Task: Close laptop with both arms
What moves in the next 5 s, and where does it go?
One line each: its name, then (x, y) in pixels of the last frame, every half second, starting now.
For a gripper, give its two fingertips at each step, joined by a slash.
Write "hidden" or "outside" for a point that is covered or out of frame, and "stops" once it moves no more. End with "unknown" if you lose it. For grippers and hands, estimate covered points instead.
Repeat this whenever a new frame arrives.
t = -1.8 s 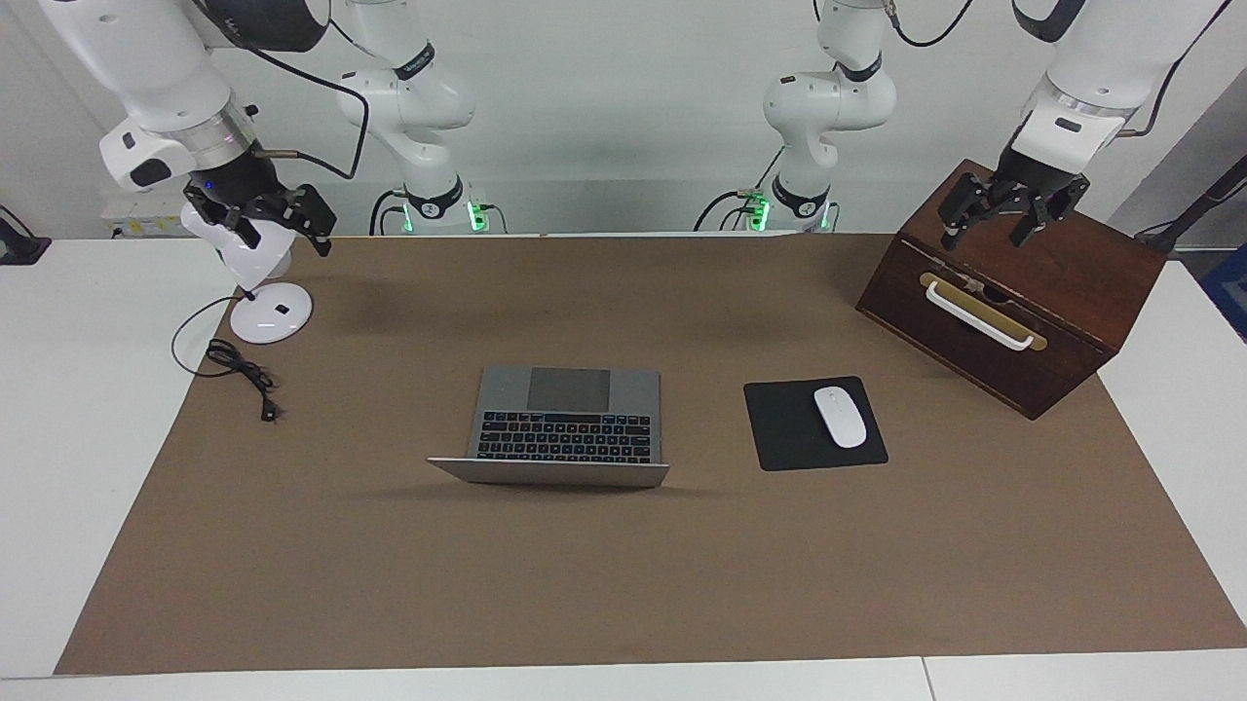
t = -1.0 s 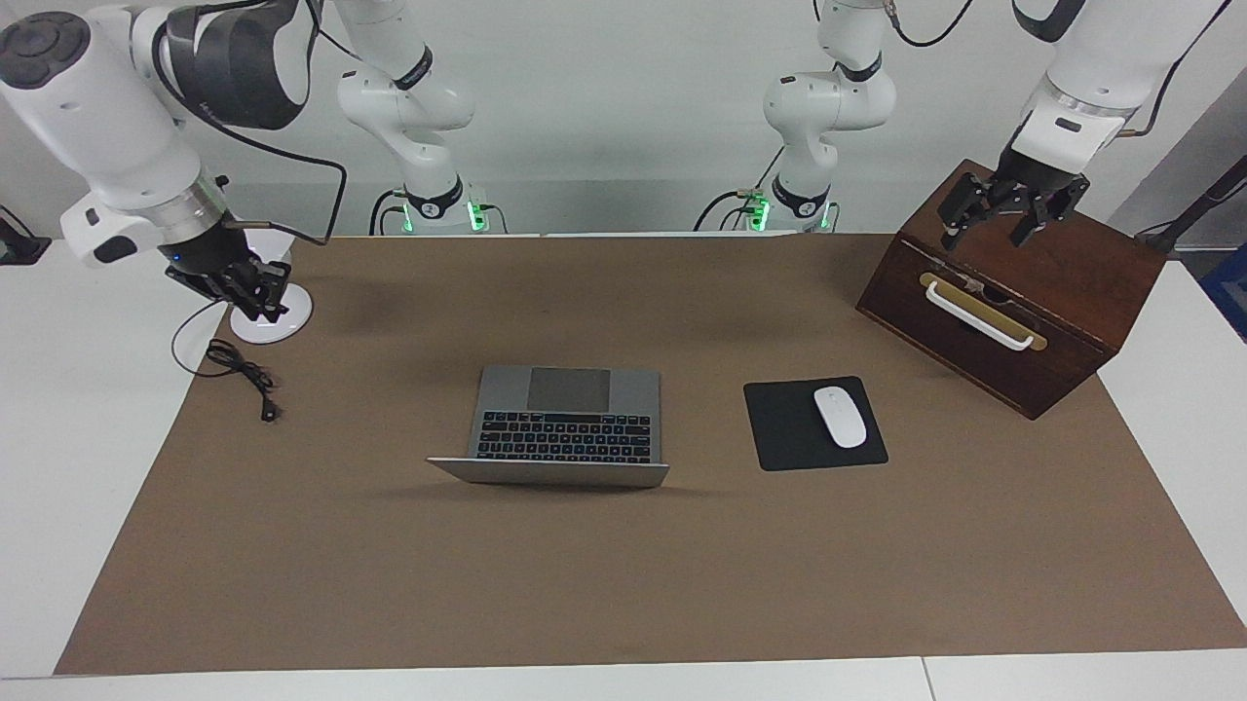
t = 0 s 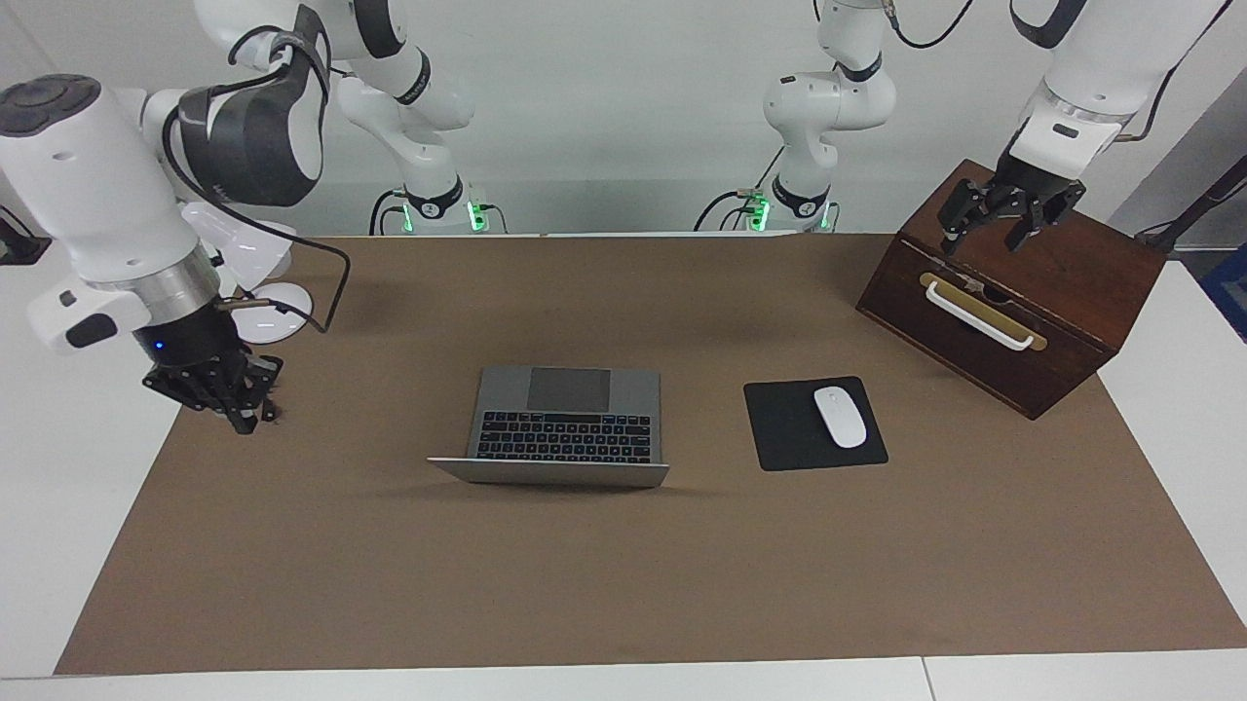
robot's left gripper: (955, 249)/(1011, 244) (977, 254)/(990, 253) (997, 269)/(998, 269) (967, 304)/(967, 304) (895, 331)/(896, 331) (821, 354)/(821, 354) (748, 382)/(748, 382) (692, 382)/(693, 382) (657, 387)/(658, 387) (646, 387)/(647, 387) (647, 388)/(647, 388)
robot's right gripper: (250, 437)/(250, 437) (311, 516)/(312, 516) (435, 534)/(436, 534) (482, 525)/(483, 525) (535, 507)/(536, 507) (541, 505)/(541, 505) (545, 504)/(545, 504) (543, 506)/(543, 506) (554, 491)/(555, 491) (566, 452)/(567, 452) (590, 416)/(590, 416)

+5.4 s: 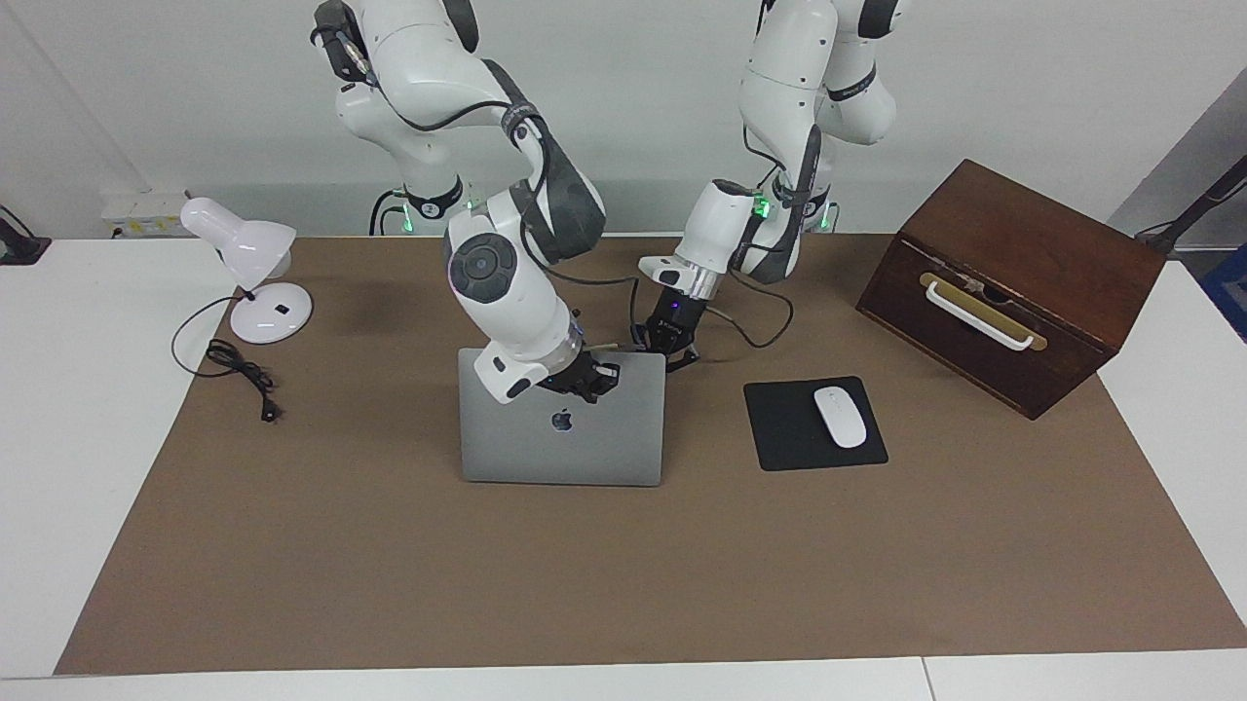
robot's right gripper: (592, 396)/(592, 396) (583, 385)/(584, 385) (578, 382)/(579, 382) (576, 380)/(576, 380) (581, 377)/(581, 377) (580, 380)/(580, 380) (579, 379)/(580, 379) (583, 377)/(583, 377) (582, 374)/(582, 374) (574, 366)/(574, 366) (560, 362)/(561, 362)

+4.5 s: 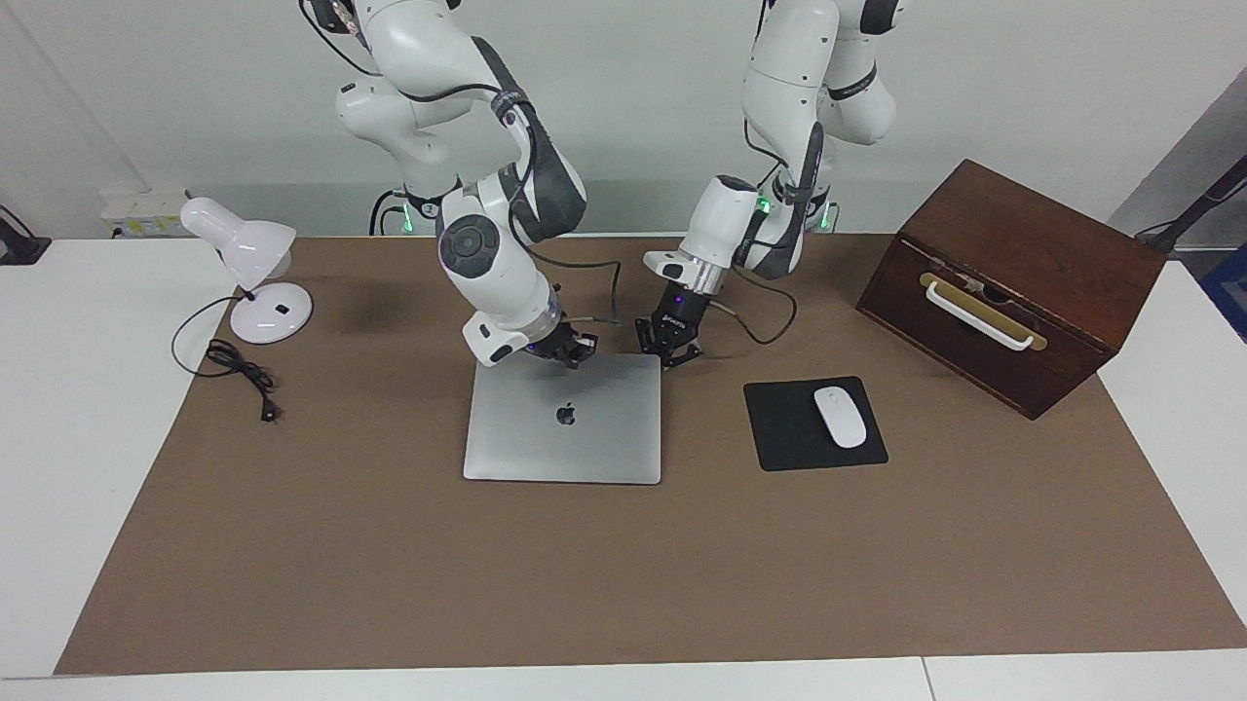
robot's left gripper: (651, 383)/(652, 383) (652, 383)/(652, 383) (665, 380)/(665, 381) (701, 345)/(701, 345) (761, 304)/(761, 304) (811, 290)/(852, 297) (889, 289)/(945, 290) (936, 280)/(993, 278) (968, 252)/(1031, 250) (956, 249)/(1018, 247) (957, 251)/(1020, 249)
robot's right gripper: (573, 366)/(574, 366) (559, 362)/(559, 362) (549, 364)/(550, 364) (478, 367)/(479, 367) (380, 349)/(386, 349) (331, 313)/(373, 311) (259, 284)/(330, 283) (243, 247)/(317, 248) stops

